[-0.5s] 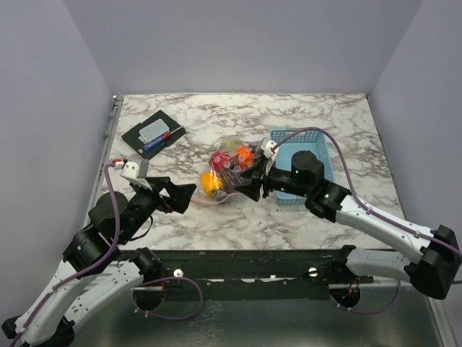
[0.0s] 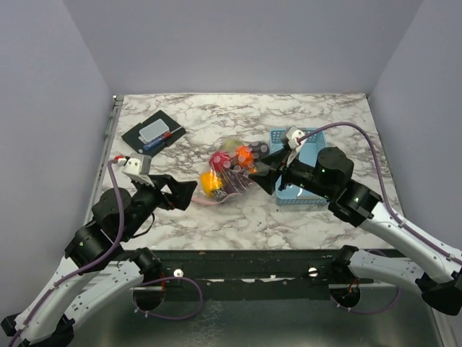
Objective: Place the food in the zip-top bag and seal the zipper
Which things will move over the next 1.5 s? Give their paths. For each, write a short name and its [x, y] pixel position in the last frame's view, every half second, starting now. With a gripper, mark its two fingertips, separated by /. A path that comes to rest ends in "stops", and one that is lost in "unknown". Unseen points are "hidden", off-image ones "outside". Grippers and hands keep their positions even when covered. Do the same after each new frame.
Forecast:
robot's left gripper: [172, 175]/[196, 181] [184, 167]/[210, 173] [181, 156]/[208, 159] [175, 169]/[200, 171]
robot's right gripper: [249, 174]/[260, 159] [275, 157]/[299, 143] [304, 144]/[329, 140] [303, 158]/[327, 152]

